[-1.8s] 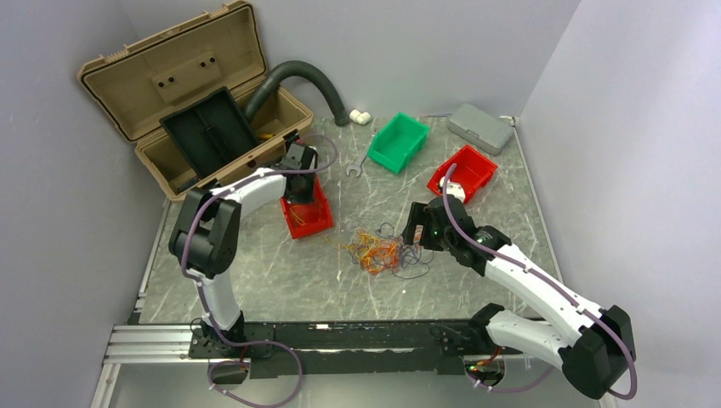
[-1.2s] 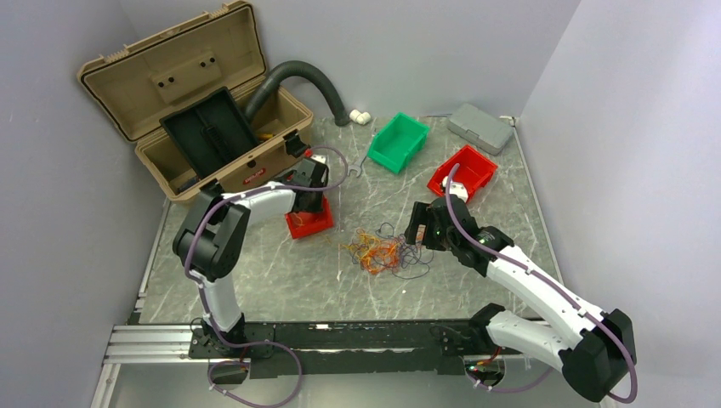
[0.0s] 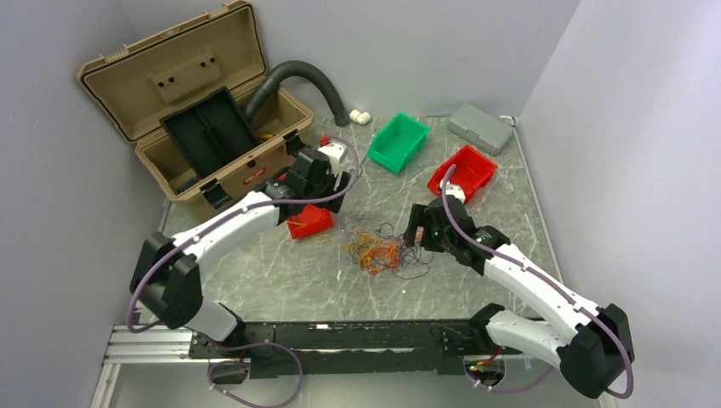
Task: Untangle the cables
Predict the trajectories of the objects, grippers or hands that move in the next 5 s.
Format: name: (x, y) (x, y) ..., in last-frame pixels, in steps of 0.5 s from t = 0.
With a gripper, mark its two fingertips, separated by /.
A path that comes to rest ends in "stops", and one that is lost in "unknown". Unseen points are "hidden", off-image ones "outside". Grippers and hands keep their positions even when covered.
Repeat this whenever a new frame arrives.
thin purple cable: (403, 254) (402, 253) (406, 240) (406, 219) (407, 209) (419, 209) (446, 214) (458, 217) (449, 236) (442, 254) (442, 258)
thin purple cable: (383, 248) (383, 248) (386, 244) (390, 235) (394, 229) (388, 230) (372, 234) (363, 237) (357, 241) (351, 245) (351, 245)
thin orange cable: (383, 256) (383, 256) (386, 252) (390, 247) (391, 247) (393, 250) stops
robot's left gripper: (317, 189)/(341, 199) (354, 219)/(370, 231) (352, 225)/(368, 237) (348, 217)/(365, 231) (372, 210)/(387, 229) (392, 236)/(392, 236) (346, 239)/(346, 239) (327, 244)/(327, 244) (318, 256)/(318, 256) (322, 246)/(322, 246) (320, 246)/(320, 246)
robot's right gripper: (406, 235)/(435, 240) (408, 254)/(426, 256) (421, 227)/(422, 227) (417, 195)/(418, 195) (422, 186)/(422, 186) (440, 173)/(441, 173) (544, 177)/(545, 177) (579, 174)/(580, 175) (572, 172)/(573, 172) (460, 216)/(493, 230) (407, 239)/(436, 240)

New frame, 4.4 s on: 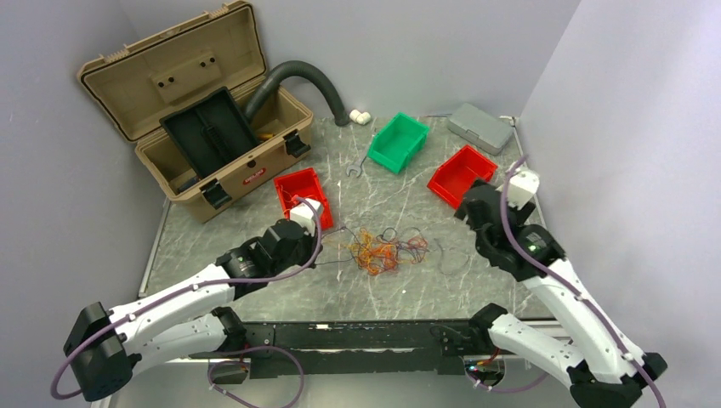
tangled bundle of orange, yellow and dark cables: (377, 251) (377, 251) (375, 251) (369, 254) (363, 256) (357, 258) stops
thin purple cable: (442, 252) (442, 258) (442, 258) hidden hidden hidden hidden (474, 169) (475, 150) (485, 146) (491, 167)
thin purple cable: (351, 245) (351, 245) (351, 245) (335, 248) (318, 252) (307, 255) (322, 254) (336, 254) stops
thin orange cable: (397, 252) (397, 254) (394, 255) (390, 255) (386, 256) (382, 256) stops
robot's left gripper: (321, 246)/(321, 246) (320, 246)/(320, 246) (321, 245)/(321, 245) (322, 244)/(322, 244) (287, 252)/(287, 252) (253, 261)/(253, 261) (300, 249)/(300, 249) (315, 250)/(315, 250) (320, 254)/(320, 254) stops
robot's right gripper: (471, 202)/(501, 217) (415, 235)/(445, 239) (402, 247)/(428, 243) (442, 234)/(443, 234) (519, 216)/(520, 217) (535, 217)/(535, 217) (497, 188)/(498, 188) (494, 135)/(495, 135) (485, 111)/(486, 111) (504, 96)/(505, 97) (493, 126)/(494, 126)

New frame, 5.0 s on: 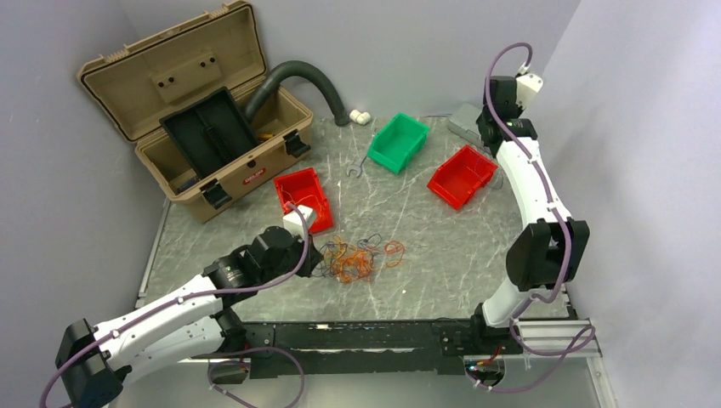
thin purple cable: (491, 169) (489, 133) (477, 157) (466, 176) (460, 184) hidden (465, 186) (465, 186) hidden hidden (460, 192)
thin purple cable: (337, 255) (337, 255) (337, 255) (337, 255) (338, 252) (342, 243) (345, 232) (347, 223) (354, 213) (366, 198) (432, 180)
robot's left gripper: (322, 256)/(322, 256) (322, 255)/(322, 255) (321, 255)/(321, 255) (320, 255)/(320, 255) (325, 248)/(325, 248) (325, 233)/(325, 233) (333, 217)/(333, 217) (343, 210)/(343, 210) (317, 191)/(346, 204) (314, 207)/(338, 215) (309, 222)/(335, 228)
robot's right gripper: (496, 121)/(496, 121) (509, 87)/(509, 88) (484, 138)/(485, 139) (474, 159)/(474, 160) (459, 168)/(478, 181) (406, 178)/(433, 179) (361, 255)/(373, 229) (337, 249)/(345, 231) (344, 221)/(345, 220) (373, 181)/(374, 181) (453, 165)/(454, 165)

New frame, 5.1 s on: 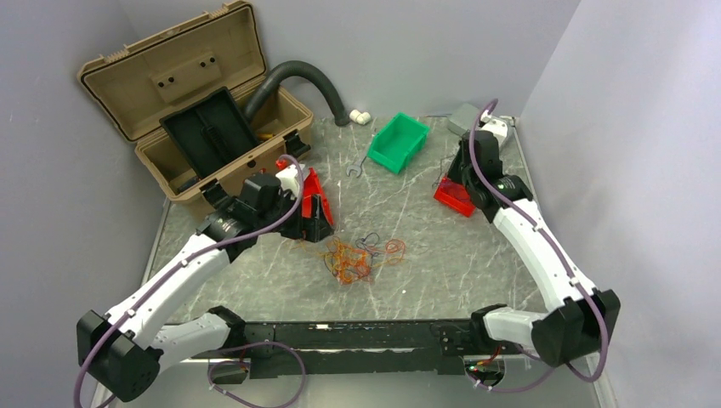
tangled bundle of orange, yellow and dark cables: (356, 259) (356, 259) (356, 259) (356, 259) (356, 261) (356, 261) (354, 261) (358, 256) (365, 249) (372, 242) (359, 248)
thin purple cable: (444, 177) (464, 183) (462, 189) (464, 190) hidden (465, 190) (465, 190) hidden hidden hidden hidden
thin orange cable: (380, 256) (380, 256) (380, 256) (380, 256) (380, 256) (380, 256) (378, 256) (379, 241) (381, 216) (382, 191) (406, 161)
robot's left gripper: (306, 224)/(333, 230) (303, 226)/(330, 232) (304, 228)/(331, 235) (306, 230)/(332, 238) (320, 239)/(343, 248) (323, 245)/(345, 252) (314, 233)/(337, 240) (305, 232)/(331, 238) (313, 227)/(337, 237) (349, 206)/(369, 227) (374, 217)/(389, 227)
robot's right gripper: (457, 166)/(458, 166) (491, 168)/(492, 168) (478, 181)/(478, 181) (464, 169)/(485, 175) (413, 195)/(435, 197) (397, 240)/(417, 240) (388, 245)/(409, 243) (391, 240)/(392, 240) (388, 200)/(389, 200) (381, 165)/(382, 165) (412, 119)/(412, 119)

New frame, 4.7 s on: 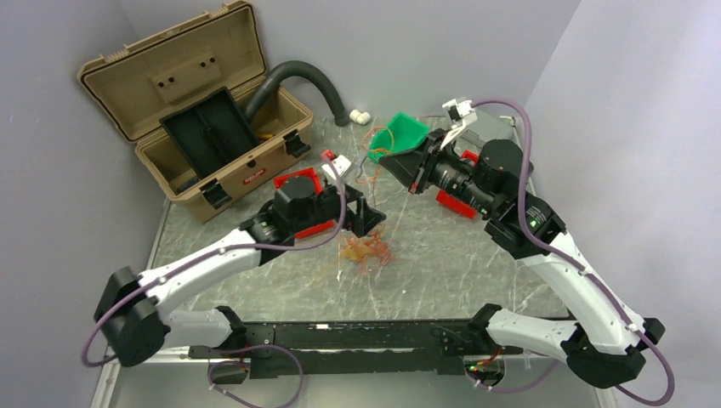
tangled bundle of orange, yellow and dark cables: (367, 247) (354, 249) (339, 251) (317, 254) (294, 257) (299, 241) (312, 232) (324, 233) (330, 230) stops
thin orange cable: (379, 180) (425, 148) (459, 134) (476, 177) (492, 219) (481, 166) (454, 98) (424, 95) (400, 119) (399, 138) (398, 145)
robot's left gripper: (364, 195)/(385, 215) (357, 245)/(368, 251) (334, 251)/(346, 256) (308, 255)/(309, 255) (285, 255)/(285, 255) (293, 242)/(294, 243) (308, 237)/(309, 238) (322, 231)/(323, 231) stops
robot's right gripper: (381, 157)/(382, 157) (460, 95)/(461, 95) (505, 81)/(506, 81) (522, 120)/(523, 120) (505, 159)/(506, 159) (493, 128)/(493, 128) (476, 63)/(477, 64) (448, 34)/(448, 35) (421, 55)/(421, 55) (407, 110)/(407, 110) (400, 146)/(406, 147)

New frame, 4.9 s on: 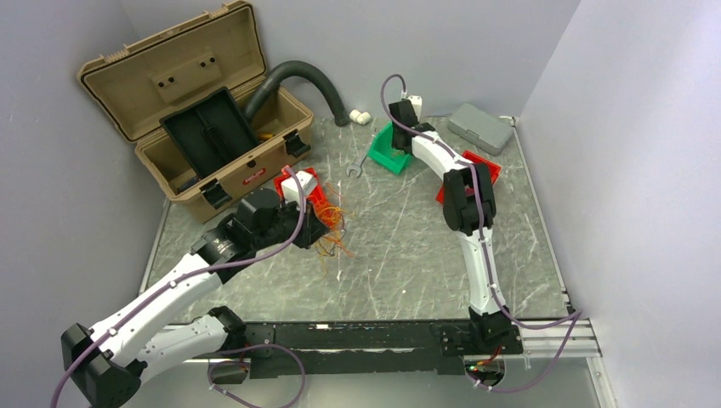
tangled bundle of orange, yellow and dark cables: (330, 230) (332, 233) (345, 231) (369, 221) (375, 217) (350, 206) (330, 197) (361, 198) (399, 205) (467, 219) (436, 226)
robot's left gripper: (328, 227)/(329, 228) (325, 231)/(326, 231) (347, 240)/(348, 240) (368, 224)/(368, 224) (377, 216)/(377, 216) (344, 193)/(345, 194) (337, 197)/(337, 197) (370, 202)/(370, 202) (327, 181)/(346, 181) (332, 201)/(355, 208) (341, 210)/(362, 223)
robot's right gripper: (404, 145)/(405, 145) (395, 128)/(414, 129) (393, 200)/(415, 195) (387, 254)/(401, 243) (363, 269)/(375, 249) (376, 239)/(376, 239) (374, 250)/(397, 235) (352, 253)/(366, 231) (383, 222)/(384, 222) (401, 169)/(401, 169) (387, 212)/(388, 213)

